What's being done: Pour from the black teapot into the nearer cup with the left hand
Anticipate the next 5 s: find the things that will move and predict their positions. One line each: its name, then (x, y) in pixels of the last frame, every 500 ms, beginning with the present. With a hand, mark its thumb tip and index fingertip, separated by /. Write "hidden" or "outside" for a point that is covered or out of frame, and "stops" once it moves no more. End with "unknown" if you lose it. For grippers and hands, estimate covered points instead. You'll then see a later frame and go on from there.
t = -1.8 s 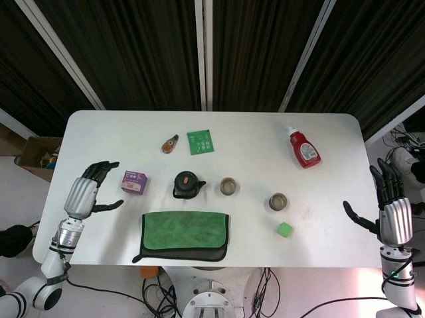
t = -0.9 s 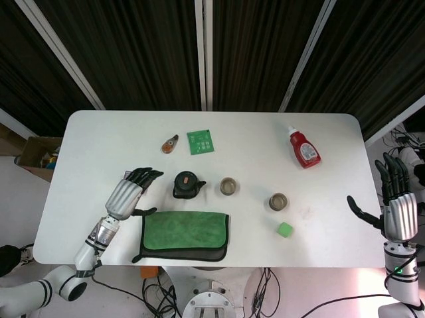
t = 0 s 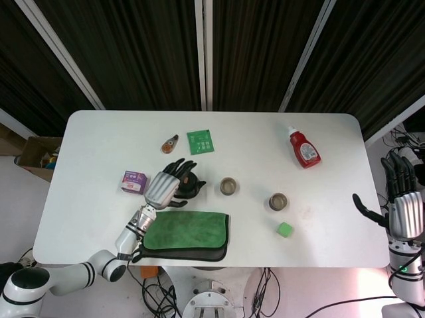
left robot hand: (187, 202)/(197, 164) (181, 196)/(195, 154) (177, 189)/(196, 147) (182, 182)/(195, 140) (185, 176)/(195, 138) (185, 184)/(198, 144) (194, 178)/(195, 154) (202, 174)/(192, 164) (204, 181)/(191, 171) (206, 187)/(192, 174) (206, 189)/(191, 175)

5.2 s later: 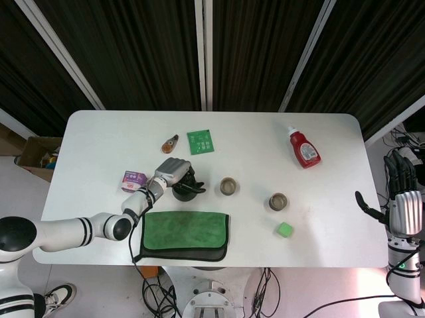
black teapot: (185, 187) (184, 189) (183, 185) (191, 181) (189, 180) (189, 178) (187, 176) (190, 174) (198, 175) (207, 175) (212, 173)
left robot hand: (205, 190)/(191, 176) (203, 192)/(190, 177) (204, 188)/(189, 174) (201, 184)/(190, 169) (207, 178)/(191, 166) (203, 168)/(190, 164) (200, 165)/(189, 163) (204, 168)/(195, 163) (213, 170)/(205, 165) (223, 171)/(215, 167) (229, 172)/(222, 168)

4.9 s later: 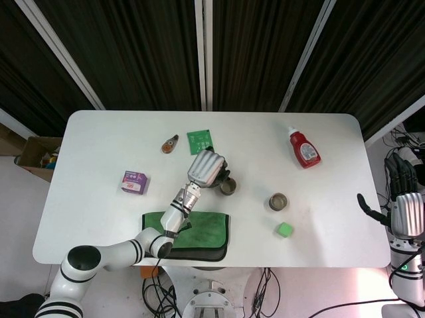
right robot hand: (359, 194)/(386, 160) (359, 194)/(385, 160) (358, 194)/(384, 159) (357, 195)/(383, 159) (357, 195)/(382, 160) (357, 195)/(382, 160) (356, 195)/(381, 160) (355, 195)/(380, 159) stops

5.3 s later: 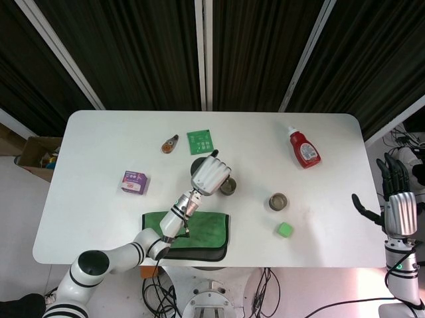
black teapot: (207, 171) (209, 172) (207, 173) (196, 174) (182, 176) (179, 179) stops
left robot hand: (229, 176)/(222, 172) (229, 175)/(222, 170) (223, 170)/(215, 166) (207, 167)/(198, 163) (192, 170)/(183, 165) (190, 172)/(182, 168) (191, 175)/(182, 169) (194, 178)/(182, 170) (197, 182)/(182, 170) (201, 184)/(184, 168) (201, 182)/(186, 165)
right robot hand: (353, 195)/(378, 160) (353, 195)/(377, 159) (350, 194)/(373, 159) (345, 195)/(366, 159) (342, 195)/(362, 160) stops

